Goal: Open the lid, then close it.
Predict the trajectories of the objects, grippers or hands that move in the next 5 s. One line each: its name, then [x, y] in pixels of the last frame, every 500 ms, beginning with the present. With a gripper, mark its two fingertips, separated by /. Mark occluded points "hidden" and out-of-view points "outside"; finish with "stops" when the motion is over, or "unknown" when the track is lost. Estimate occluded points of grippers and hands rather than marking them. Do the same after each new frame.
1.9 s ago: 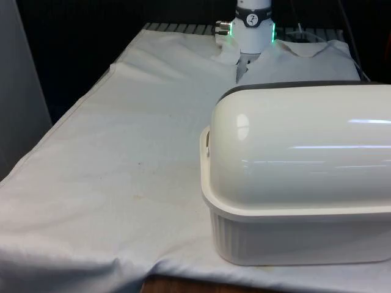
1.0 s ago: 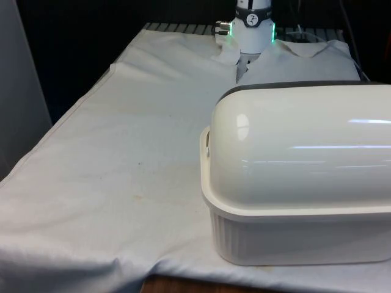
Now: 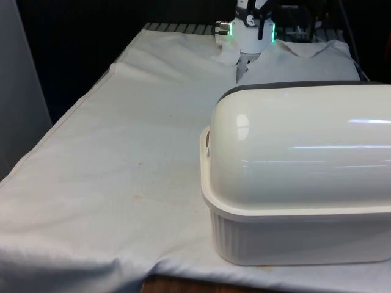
black two-finger gripper: [260, 39]/[309, 41] [259, 57]/[308, 59] [261, 71]/[310, 73] [263, 86]/[311, 87] [266, 99]/[314, 99] [271, 105]/[311, 104] [288, 109]/[298, 109] [292, 110]/[298, 110] [294, 111]/[299, 111] [294, 111]/[299, 111] [295, 108]/[300, 108]

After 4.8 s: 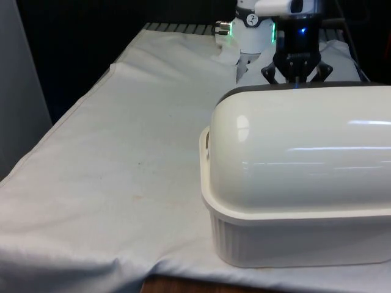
grey lid with copper knob: [302, 104] [302, 105] [303, 106] [304, 108] [305, 112] [306, 116] [307, 119] stops
black two-finger gripper: [294, 111]/[299, 111] [296, 104]/[301, 104] [298, 97]/[303, 97] [301, 91]/[306, 91] [308, 88]/[313, 88] [314, 85]/[320, 85] [320, 82]/[325, 82] [324, 65]/[330, 65] [330, 37]/[336, 37] [334, 19]/[340, 19] [335, 7]/[341, 7]

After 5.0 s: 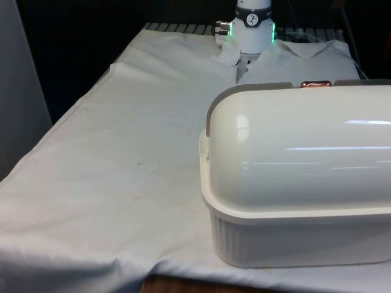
black two-finger gripper: [335, 7]/[341, 7] [327, 8]/[348, 8] [319, 8]/[355, 8] [310, 16]/[366, 16] [301, 28]/[379, 31] [327, 41]/[364, 42] [340, 45]/[355, 45] [342, 58]/[349, 58] [334, 71]/[341, 71] [327, 80]/[334, 80] [323, 86]/[329, 86]

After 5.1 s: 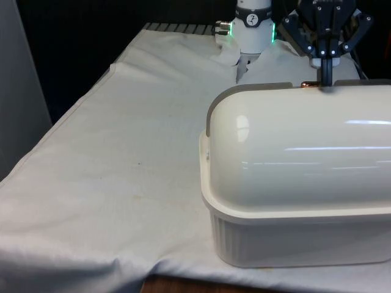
grey lid with copper knob: [307, 120] [307, 120] [306, 117] [305, 114] [304, 110] [303, 107] stops
black two-finger gripper: [323, 87]/[329, 87] [321, 88]/[327, 88] [320, 84]/[326, 84] [316, 85]/[322, 85] [312, 87]/[317, 87] [306, 91]/[311, 91] [302, 99]/[307, 99] [300, 102]/[305, 102] [299, 92]/[304, 92] [298, 80]/[303, 80] [298, 74]/[303, 74]

